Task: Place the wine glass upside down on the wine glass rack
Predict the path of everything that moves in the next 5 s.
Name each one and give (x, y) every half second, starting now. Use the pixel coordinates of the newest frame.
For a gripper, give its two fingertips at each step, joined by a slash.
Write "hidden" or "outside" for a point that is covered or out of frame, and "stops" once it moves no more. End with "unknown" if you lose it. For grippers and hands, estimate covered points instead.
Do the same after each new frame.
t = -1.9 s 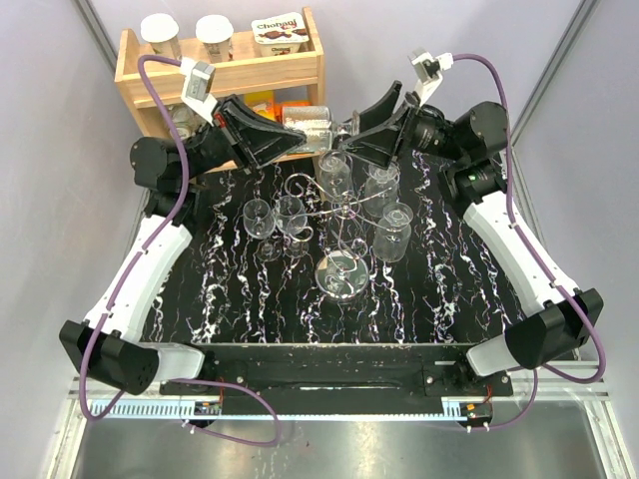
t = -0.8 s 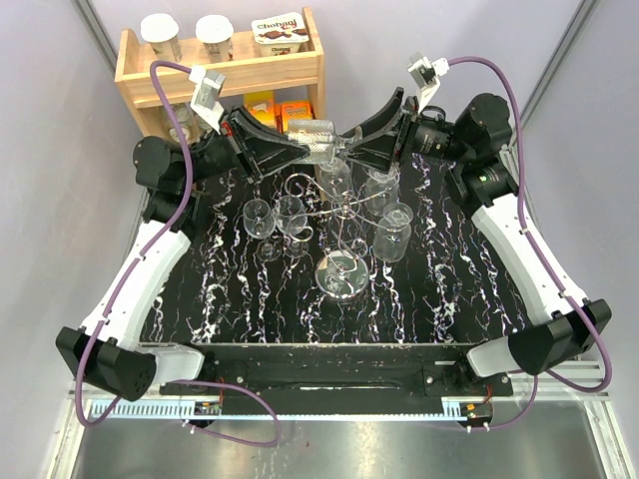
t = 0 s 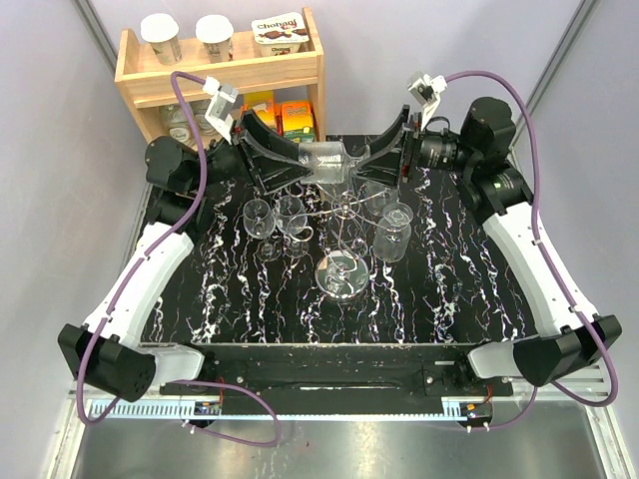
ribbed glass goblet: (329, 162) (338, 178) (342, 181) (342, 181) (344, 180) (345, 179) (345, 179) (345, 179) (345, 179) (345, 177) (340, 176)
robot's left gripper: (312, 152)/(312, 167) (322, 179)/(324, 193) (317, 180)/(323, 201) (304, 146)/(317, 186) (328, 148)/(338, 193) (333, 161)/(342, 206) (337, 168)/(346, 209) (337, 173)/(344, 207) (336, 174)/(343, 207) (337, 174)/(344, 207) (330, 177)/(337, 210)
robot's right gripper: (351, 170)/(355, 156) (358, 180)/(364, 166) (361, 174)/(368, 159) (357, 173)/(365, 158) (357, 173)/(364, 158) (356, 174)/(364, 159) (356, 174)/(363, 159) (356, 175)/(364, 159) (356, 175)/(363, 160) (354, 176)/(366, 150) (355, 173)/(368, 146)

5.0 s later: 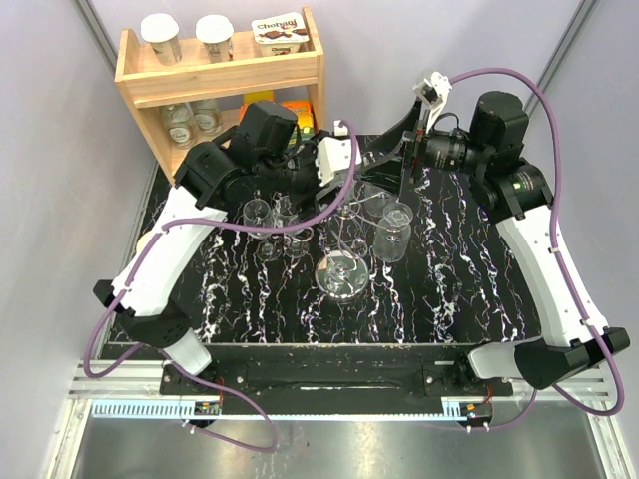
ribbed glass goblet: (341, 176) (312, 174) (284, 179) (274, 197) (277, 209) (286, 211) (291, 212) (296, 206) (300, 201) (301, 196) (296, 192)
robot's left gripper: (330, 177)/(338, 210) (310, 170)/(323, 204) (276, 175)/(294, 205) (264, 193)/(284, 218) (276, 208)/(293, 232) (288, 207)/(302, 232) (296, 204)/(309, 230) (308, 199)/(319, 224) (312, 196)/(323, 220) (306, 189)/(319, 212) (299, 182)/(314, 203)
robot's right gripper: (355, 173)/(368, 146) (363, 152)/(380, 119) (364, 139)/(384, 109) (362, 136)/(382, 110) (362, 139)/(382, 114) (363, 142)/(383, 118) (363, 142)/(383, 118) (364, 143)/(384, 117) (364, 148)/(383, 123) (363, 151)/(382, 126) (363, 153)/(382, 129)

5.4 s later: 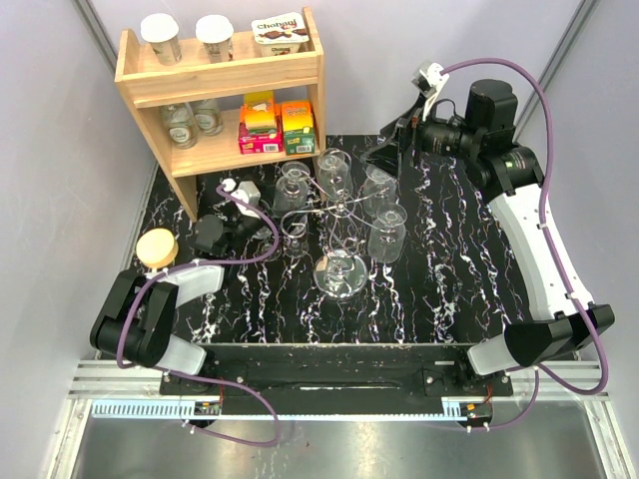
robot's right gripper: (363, 156)/(381, 132) (362, 159)/(380, 134) (362, 168)/(376, 142) (350, 201)/(359, 169) (336, 208)/(343, 181) (337, 198)/(337, 196) stops

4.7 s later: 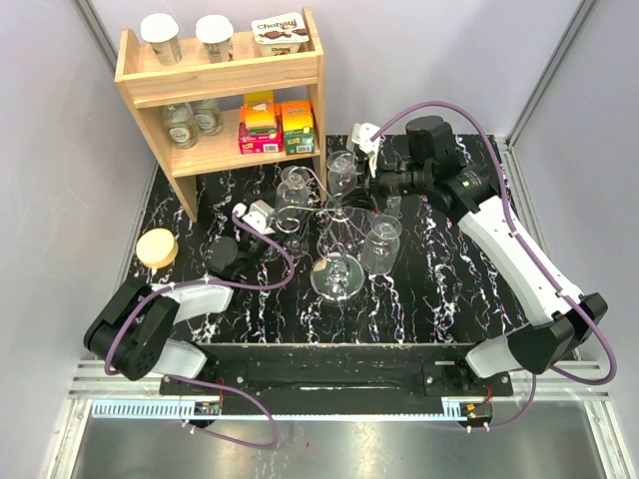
ribbed glass goblet: (293, 193) (310, 186) (306, 187) stops
clear long-stemmed wine glass: (262, 229) (262, 229) (262, 229) (262, 229) (262, 229) (262, 229) (262, 229) (262, 229) (261, 226) (257, 225) (238, 191)
robot's left gripper: (291, 187)/(314, 204) (291, 195)/(319, 218) (274, 191)/(306, 216) (224, 188)/(262, 206) (223, 177)/(254, 204) (245, 204)/(246, 239) (252, 214)/(248, 246) (257, 214)/(254, 236) (257, 226)/(256, 233) (253, 239)/(253, 241) (225, 225)/(226, 227)
robot's right gripper: (338, 199)/(338, 199) (341, 197)/(341, 197) (342, 196)/(342, 196) (344, 205)/(348, 192) (346, 210)/(354, 188) (352, 208)/(362, 180) (355, 210)/(366, 181) (356, 211)/(366, 182) (357, 212)/(367, 184) (357, 212)/(368, 183) (358, 199)/(372, 164)

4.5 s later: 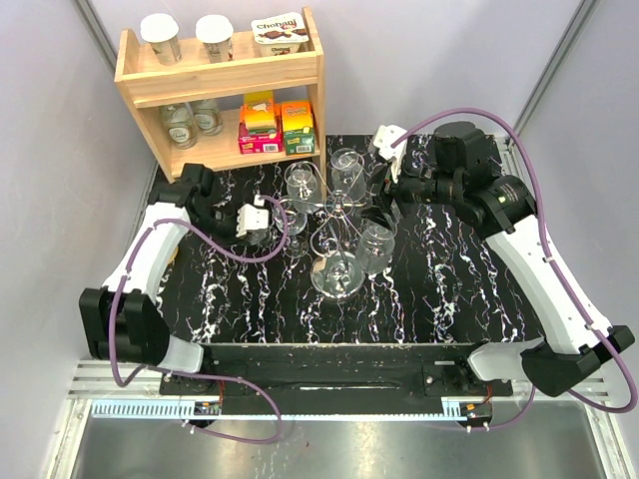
clear long-stemmed wine glass: (257, 226) (236, 188) (224, 149) (248, 111) (267, 107) (273, 98) (280, 101) (285, 100) (292, 100) (296, 99) (300, 100)
robot's left gripper: (252, 241)/(252, 243) (225, 222)/(225, 224) (218, 160)/(220, 163) (237, 140)/(239, 144) (254, 130)/(255, 133) (260, 128)/(261, 131) (268, 136)/(269, 139) (271, 141)/(272, 144) (281, 147)/(282, 150) (287, 148)/(287, 151) (295, 151)/(296, 154)
robot's right gripper: (357, 212)/(368, 183) (358, 195)/(373, 160) (336, 167)/(345, 138) (322, 152)/(323, 137) (302, 135)/(300, 128) (294, 119)/(292, 115) (296, 113)/(291, 109) (305, 113)/(295, 107) (313, 103)/(302, 99) (314, 100)/(304, 96) (313, 97)/(305, 93)

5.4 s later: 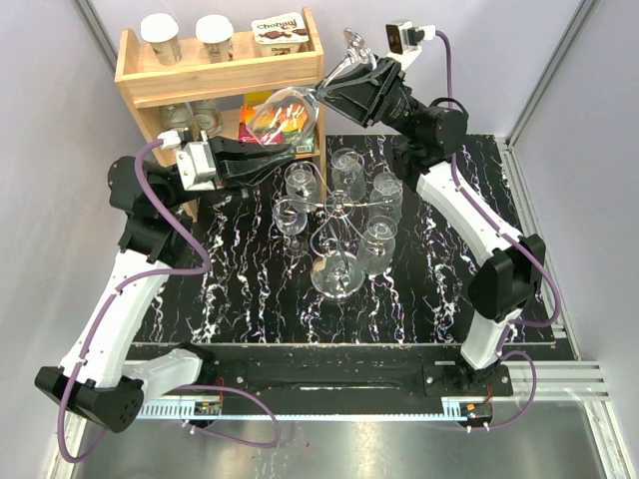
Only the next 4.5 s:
clear long-stemmed wine glass: (303, 98) (309, 96) (315, 95) (317, 96) (325, 114) (337, 145) (347, 172) (347, 183) (347, 189) (346, 191)
robot's left gripper: (299, 150)/(300, 154) (306, 151)/(307, 154) (312, 151)/(313, 155) (309, 149)/(314, 166) (317, 173)/(322, 206) (310, 181)/(316, 210) (280, 101)/(290, 142) (288, 117)/(302, 167) (320, 135)/(326, 175) (309, 129)/(315, 162)
robot's right gripper: (312, 95)/(306, 91) (317, 93)/(310, 88) (320, 89)/(313, 84) (316, 90)/(311, 85) (310, 115)/(308, 110) (313, 133)/(313, 133) (323, 143)/(323, 143) (323, 152)/(323, 152) (319, 160)/(319, 160) (319, 161)/(319, 161)

